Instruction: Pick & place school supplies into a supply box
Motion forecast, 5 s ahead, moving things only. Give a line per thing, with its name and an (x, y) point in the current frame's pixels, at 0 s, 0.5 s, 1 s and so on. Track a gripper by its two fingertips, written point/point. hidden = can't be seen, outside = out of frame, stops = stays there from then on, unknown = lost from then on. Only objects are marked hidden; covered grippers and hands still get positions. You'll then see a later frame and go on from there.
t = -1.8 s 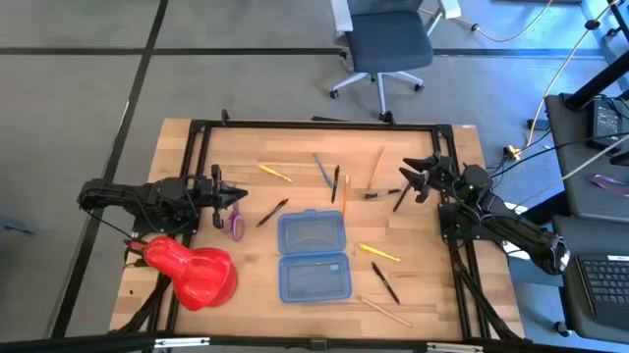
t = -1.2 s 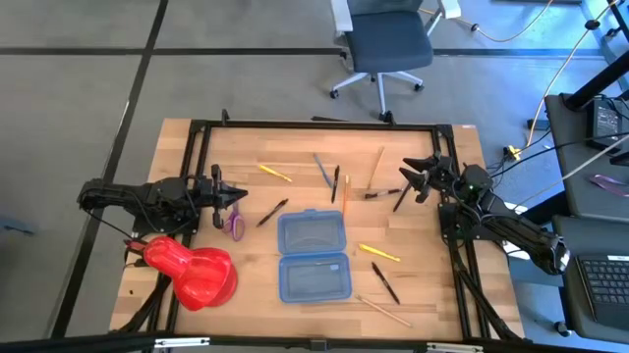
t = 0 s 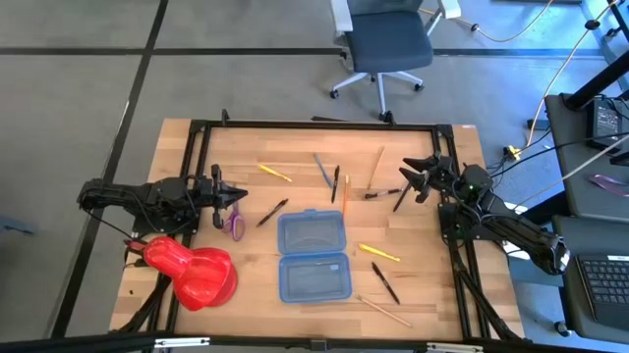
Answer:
robot's left gripper: (248, 192)/(248, 193) (248, 193)/(248, 193) (248, 193)/(248, 193) (247, 187)/(247, 187) (247, 187)/(247, 187) (247, 186)/(247, 186) (246, 183)/(246, 184) (245, 178)/(245, 179) stops
robot's right gripper: (400, 168)/(404, 159) (400, 168)/(404, 159) (400, 168)/(404, 158) (400, 168)/(404, 158) (400, 168)/(404, 159) (401, 167)/(404, 158) (406, 170)/(407, 159) (410, 168)/(419, 164) (409, 173)/(421, 170) (408, 181)/(420, 179) (405, 184)/(416, 182)

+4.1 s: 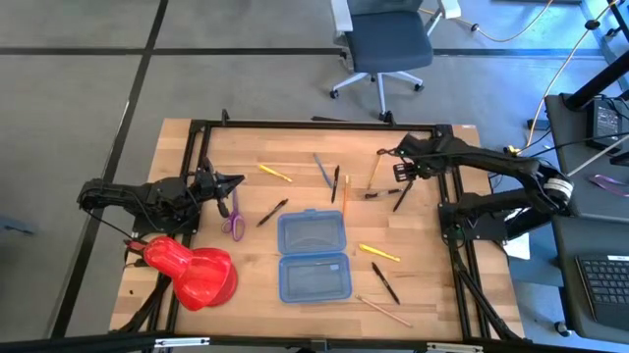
dark gray pen: (403, 195) (403, 195) (403, 195) (403, 195) (403, 195) (405, 196) (408, 197) (412, 195) (406, 189) (388, 199) (364, 221)
robot's right gripper: (411, 174)/(423, 172) (405, 181)/(417, 179) (405, 184)/(416, 183) (404, 188)/(415, 187) (403, 189)/(414, 189) (403, 189)/(408, 188) (402, 189)/(407, 187) (403, 187)/(405, 186) (399, 178)/(401, 177) (360, 182)/(361, 181) (327, 220)/(326, 217)

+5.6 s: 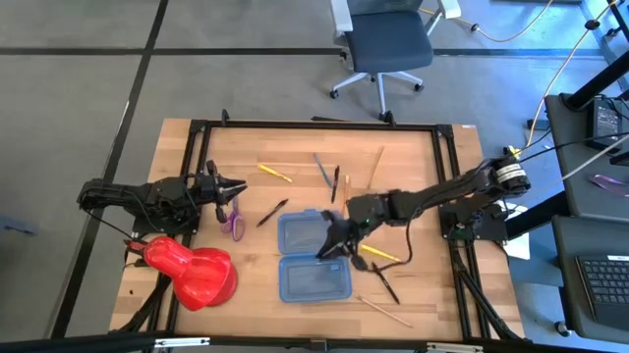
dark gray pen: (336, 247) (323, 260) (318, 257) stops
robot's right gripper: (319, 261)/(317, 258) (306, 268)/(305, 265) (306, 263)/(305, 260) (306, 264)/(305, 260) (311, 264)/(310, 258) (356, 255)/(357, 249) (367, 247)/(368, 241) (369, 251)/(370, 246) stops

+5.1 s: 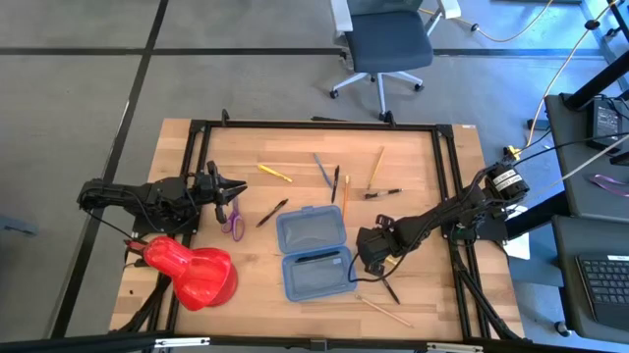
yellow pen: (379, 253) hidden (381, 241) (354, 246) (337, 250) (333, 253) (331, 255) stops
robot's left gripper: (246, 183)/(247, 187) (245, 182)/(246, 185) (244, 177)/(245, 182) (246, 179)/(248, 186) (253, 186)/(255, 194) (263, 186)/(265, 193) (265, 192)/(267, 199) (265, 200)/(267, 206) (263, 200)/(267, 207) (259, 208)/(265, 219) (232, 207)/(243, 215)
robot's right gripper: (369, 251)/(371, 243) (370, 249)/(370, 246) (366, 242)/(367, 238) (341, 253)/(340, 249) (325, 256)/(323, 252) (320, 260)/(318, 256) (319, 262)/(317, 258) (320, 263)/(317, 257) (321, 264)/(317, 255) (321, 258)/(318, 249) (321, 254)/(318, 246)

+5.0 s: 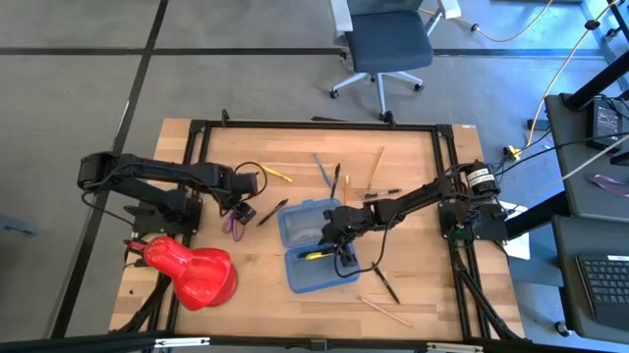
purple scissors: (234, 218) hidden hidden hidden hidden hidden (259, 207) (288, 219) (324, 241) (318, 262) (316, 261)
robot's left gripper: (232, 207)/(243, 215) (225, 221)/(236, 229) (226, 226)/(238, 235) (227, 231)/(235, 237) (231, 232)/(234, 236) (233, 230)/(235, 233) (240, 216)/(243, 219) (283, 225)/(284, 228) (309, 248)/(308, 251) (302, 260)/(300, 263) (302, 257)/(300, 260)
robot's right gripper: (321, 254)/(318, 246) (321, 254)/(318, 246) (321, 254)/(318, 246) (320, 254)/(317, 246) (320, 255)/(317, 246) (345, 252)/(344, 243) (360, 254)/(360, 245) (360, 254)/(361, 246) (375, 264)/(377, 257) (386, 278)/(390, 271) (382, 276)/(385, 269)

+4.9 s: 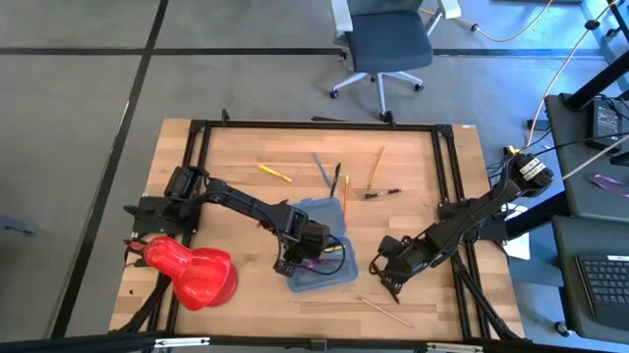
yellow pen: (324, 250) (324, 250) (324, 250) (324, 250) (324, 250) (324, 250) (324, 250) hidden hidden hidden (324, 263)
purple scissors: (316, 261) (316, 261) (316, 261) (316, 261) (316, 260) (316, 259) (316, 255) (314, 257) (311, 263) (309, 268) (304, 272)
robot's left gripper: (302, 257)/(300, 260) (301, 257)/(299, 260) (301, 256)/(299, 261) (301, 256)/(299, 261) (302, 255)/(299, 262) (306, 253)/(300, 264) (331, 243)/(329, 255) (340, 240)/(339, 252) (338, 253)/(336, 265) (336, 265)/(332, 277) (330, 268)/(325, 279)

